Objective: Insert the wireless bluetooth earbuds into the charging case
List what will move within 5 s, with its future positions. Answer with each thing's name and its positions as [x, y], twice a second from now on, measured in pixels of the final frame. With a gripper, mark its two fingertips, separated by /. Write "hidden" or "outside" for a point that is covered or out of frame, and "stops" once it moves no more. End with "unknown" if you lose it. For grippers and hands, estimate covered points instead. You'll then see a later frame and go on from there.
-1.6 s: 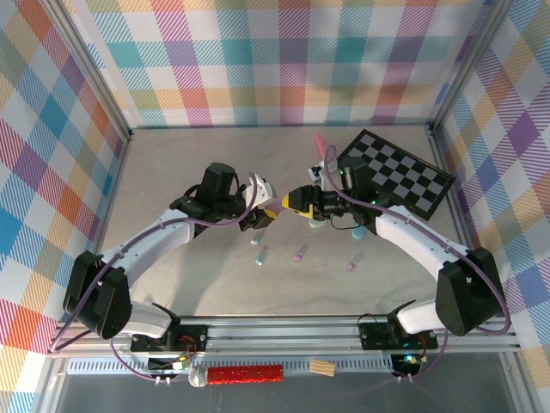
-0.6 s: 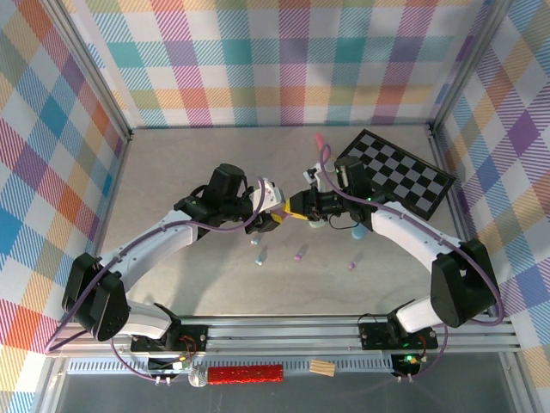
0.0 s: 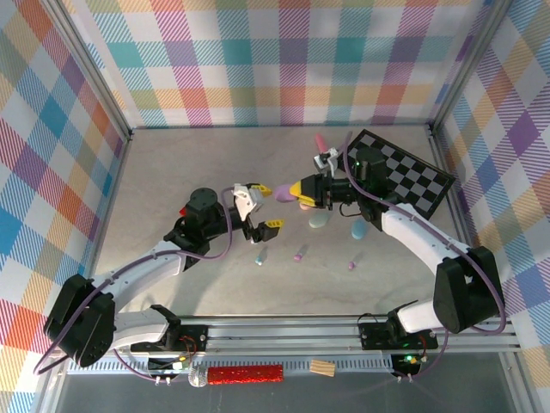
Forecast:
purple charging case: [287, 193] [286, 190] [285, 187] [285, 187] [286, 194] [285, 206] [283, 210] [280, 213] stops
robot's left gripper: [271, 193]/[283, 219] [281, 181]/[290, 205] [285, 180]/[290, 200] [287, 183]/[290, 196] [286, 189]/[289, 201] [284, 208]/[285, 219] [284, 212]/[284, 223] [282, 215]/[283, 226] [281, 219]/[281, 230] stops
robot's right gripper: [291, 192]/[292, 195] [292, 182]/[291, 186] [292, 182]/[291, 187] [292, 183]/[291, 187] [302, 174]/[303, 186] [290, 219]/[299, 196] [284, 218]/[297, 193] [286, 208]/[303, 188] [287, 201]/[304, 183] [284, 209]/[298, 187] [285, 210]/[292, 197]

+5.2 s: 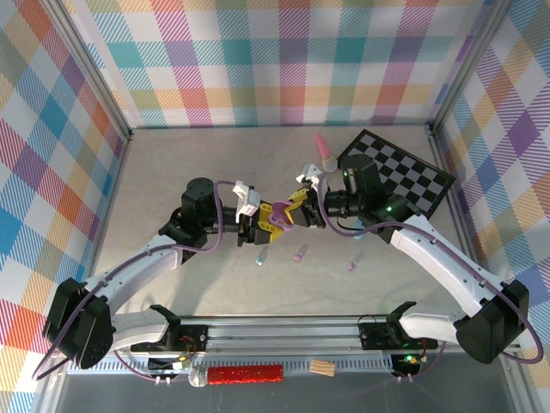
purple charging case: [281, 215] [286, 208] [286, 207] [284, 208] [284, 207] [284, 205] [280, 200] [277, 195] [274, 191] [269, 186] [267, 184]
robot's left gripper: [283, 219]/[283, 231] [285, 209]/[285, 231] [289, 208]/[290, 227] [290, 210]/[291, 226] [290, 214]/[290, 224] [289, 212]/[290, 222] [285, 205]/[286, 215] [282, 199]/[284, 210] [280, 196]/[281, 206] [275, 191]/[277, 202] [273, 190]/[275, 200]
robot's right gripper: [285, 210]/[288, 203] [291, 202]/[291, 201] [290, 201]/[291, 199] [288, 202]/[289, 200] [288, 202]/[289, 201] [288, 206]/[297, 191] [330, 196]/[346, 188] [328, 233]/[344, 236] [301, 246]/[314, 248] [288, 250]/[301, 250] [291, 257]/[302, 256]

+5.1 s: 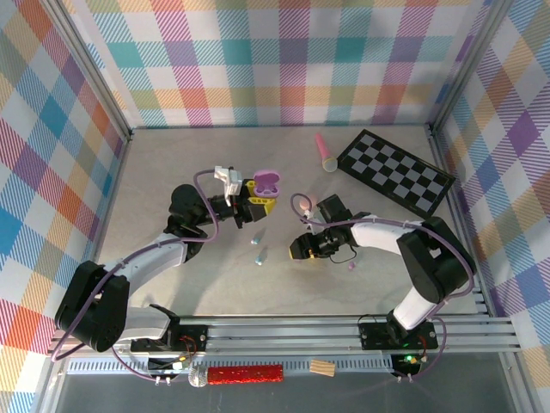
purple charging case: [266, 184] [263, 181] [261, 180] [257, 177] [231, 163] [224, 160] [222, 161] [222, 161] [222, 162] [232, 170] [255, 182]
purple earbud: hidden [297, 258] [297, 262] [297, 262] [297, 262] hidden hidden hidden hidden hidden [304, 228]
robot's left gripper: [272, 188]/[274, 199] [269, 186]/[272, 196] [268, 184]/[270, 194] [266, 183]/[269, 192] [236, 165]/[241, 173] [227, 164]/[233, 172] [227, 164]/[233, 171] [227, 164]/[233, 171] [228, 166]/[233, 173] [239, 175]/[244, 182] [258, 185]/[264, 193]
robot's right gripper: [291, 256]/[302, 256] [287, 248]/[299, 247] [288, 260]/[298, 258] [292, 258]/[303, 256] [290, 252]/[303, 246] [287, 259]/[295, 254] [293, 260]/[298, 256] [294, 260]/[299, 256] [294, 254]/[299, 252] [299, 243]/[305, 243] [303, 227]/[308, 228]

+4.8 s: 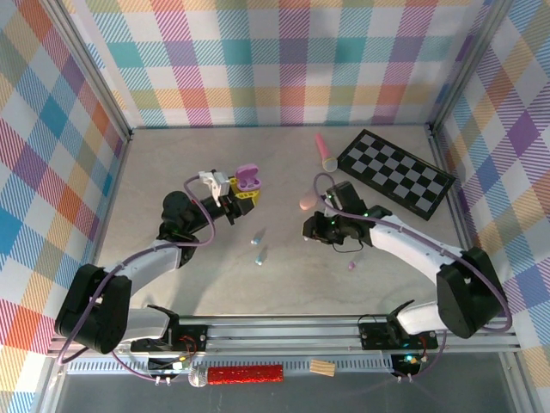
purple charging case: [247, 178] [265, 188] [278, 193] [282, 194] [282, 193] [281, 191] [280, 189] [265, 176] [242, 166] [236, 165] [234, 166]
purple earbud: [307, 237] [300, 214] hidden hidden hidden hidden [262, 247] [263, 246] [263, 246] hidden hidden
robot's left gripper: [253, 182]/[259, 191] [269, 192]/[275, 201] [284, 194]/[290, 204] [287, 195]/[292, 206] [287, 195]/[292, 206] [286, 194]/[292, 204] [284, 191]/[290, 201] [266, 178]/[273, 186] [244, 167]/[253, 174] [239, 167]/[247, 174] [238, 168]/[246, 175]
robot's right gripper: [303, 233]/[308, 235] [300, 210]/[304, 212] [291, 195]/[295, 196] [279, 196]/[283, 197] [276, 195]/[281, 195] [276, 192]/[284, 192] [278, 193]/[288, 193] [295, 207]/[307, 204] [281, 249]/[293, 250] [251, 252]/[261, 253] [252, 249]/[262, 250]

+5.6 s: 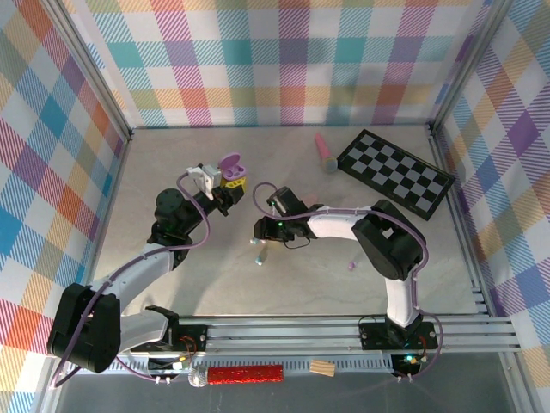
purple charging case: [231, 167] [229, 167] [226, 167] [221, 167] [217, 168] [212, 167] [207, 167] [203, 166] [200, 166] [201, 166] [207, 168]
purple earbud: [263, 241] [263, 241] [263, 242] [263, 244] hidden hidden hidden hidden [305, 244] [305, 244] hidden
robot's left gripper: [235, 170]/[243, 177] [230, 170]/[239, 177] [230, 171]/[239, 178] [225, 170]/[233, 176] [221, 172]/[230, 178] [216, 170]/[225, 176] [211, 169]/[220, 174] [204, 169]/[213, 174] stops
robot's right gripper: [256, 234]/[266, 236] [258, 233]/[266, 233] [257, 236]/[265, 236] [258, 242]/[264, 241] [274, 242]/[279, 241] [296, 243]/[305, 240] [293, 240]/[305, 233] [296, 239]/[303, 232] [299, 242]/[304, 237] stops

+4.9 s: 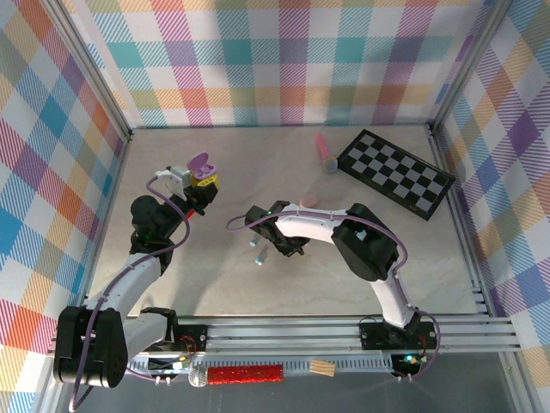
purple charging case: [202, 167] [229, 174] [256, 182] [275, 189] [278, 190] [278, 190] [275, 190] [273, 191] stops
purple earbud: hidden hidden [352, 266] [352, 266] [352, 266] [352, 266] [352, 266] [352, 266] [349, 268] [346, 273] [344, 275]
robot's left gripper: [206, 170]/[215, 175] [221, 174]/[229, 180] [263, 186]/[270, 195] [280, 192]/[287, 202] [282, 191]/[288, 201] [282, 191]/[288, 202] [279, 191]/[285, 201] [276, 189]/[282, 200] stops
robot's right gripper: [300, 243]/[303, 240] [293, 221]/[298, 219] [284, 196]/[287, 196] [274, 191]/[277, 191] [275, 190]/[278, 190] [273, 189]/[279, 190] [301, 196]/[314, 196] [342, 242]/[359, 249] [338, 250]/[353, 255] [337, 260]/[352, 266] [330, 270]/[345, 277]

